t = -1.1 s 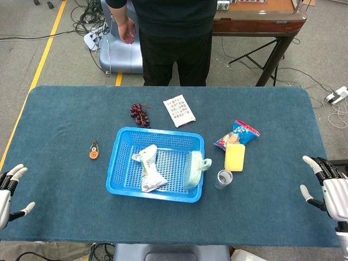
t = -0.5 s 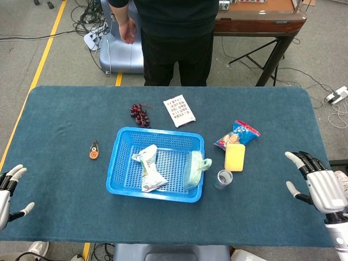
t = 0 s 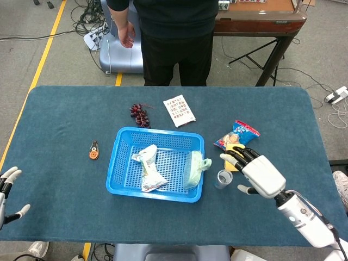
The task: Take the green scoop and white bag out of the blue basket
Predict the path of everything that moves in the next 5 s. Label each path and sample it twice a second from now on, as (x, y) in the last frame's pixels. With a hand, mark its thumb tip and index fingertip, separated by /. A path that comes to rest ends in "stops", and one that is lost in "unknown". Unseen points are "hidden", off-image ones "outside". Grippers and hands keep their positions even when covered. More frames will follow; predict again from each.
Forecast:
green scoop: (195, 169) (195, 169) (194, 169) (194, 169) (188, 171) (200, 158) (221, 136) (235, 125) (224, 120) (219, 131) (223, 138)
left robot hand: (29, 206)/(21, 171) (26, 207)/(16, 173) (22, 207)/(12, 174) (21, 208)/(10, 174) (20, 209)/(9, 175) (20, 208)/(10, 174) (22, 207)/(12, 173) (22, 207)/(12, 173) (19, 209)/(8, 175) stops
right robot hand: (238, 187)/(220, 156) (213, 182)/(188, 159) (202, 177)/(178, 156) (196, 176)/(175, 156) (190, 170)/(177, 159) (204, 157)/(195, 146) (230, 137)/(222, 122) (246, 127)/(240, 112) (234, 122)/(229, 108) (229, 133)/(218, 105) (217, 151)/(196, 119)

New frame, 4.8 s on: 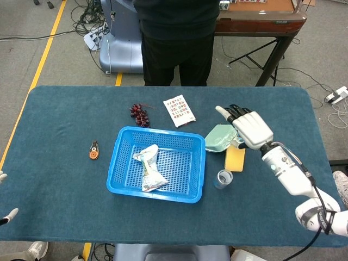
white snack bag: (151, 169) (151, 169) (151, 169) (151, 169) (152, 166) (151, 161) (177, 147) (207, 135) (214, 123) (208, 124) (208, 124)
left robot hand: (18, 209)/(7, 175) (16, 211)/(5, 176) (17, 212)/(7, 177) (17, 212)/(8, 178) (16, 213)/(6, 179) (15, 213)/(4, 179) (19, 211)/(9, 177) (24, 209)/(15, 175) (23, 211)/(14, 177) (22, 211)/(12, 177) (27, 206)/(18, 171)
right robot hand: (232, 142)/(216, 108) (194, 163)/(166, 136) (162, 171)/(139, 155) (153, 174)/(131, 161) (151, 167)/(140, 155) (151, 162)/(139, 152) (180, 150)/(168, 137) (212, 138)/(201, 124) (218, 126)/(210, 111) (212, 123)/(198, 97) (252, 138)/(242, 108)

